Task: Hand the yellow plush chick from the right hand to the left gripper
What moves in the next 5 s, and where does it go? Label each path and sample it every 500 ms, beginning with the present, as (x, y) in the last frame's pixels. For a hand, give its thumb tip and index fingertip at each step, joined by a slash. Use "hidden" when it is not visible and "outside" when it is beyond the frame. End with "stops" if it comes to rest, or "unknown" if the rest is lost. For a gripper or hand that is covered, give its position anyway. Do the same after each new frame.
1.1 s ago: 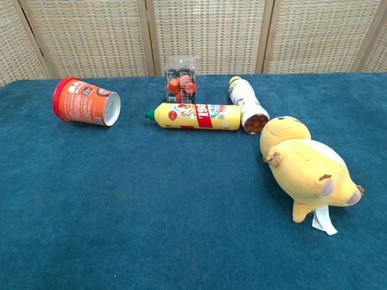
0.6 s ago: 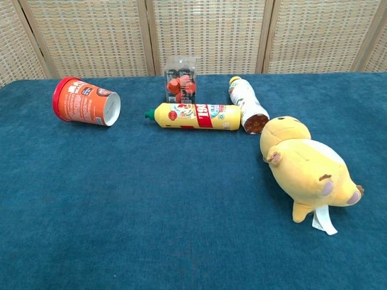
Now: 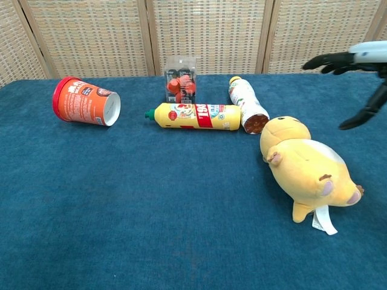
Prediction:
yellow plush chick: (307, 167) (307, 168) (307, 169) (299, 149) (241, 104) (163, 77) (143, 67) (147, 65) (155, 66) (158, 65) (159, 64)
left robot hand: outside outside outside outside outside (11, 79)/(37, 62) (72, 69)/(101, 74) (116, 61)/(138, 83) (133, 66)/(151, 81) (142, 71)/(155, 79) (147, 70)/(155, 76)
right robot hand: (340, 127)/(303, 68) (285, 140)/(261, 105) (283, 141)/(268, 117) (280, 117)/(271, 100) (227, 68)/(215, 46) (146, 41)/(132, 15) (125, 32)/(112, 6) (126, 28)/(114, 3) (129, 28)/(119, 2) (135, 28)/(125, 2) (144, 28)/(133, 1)

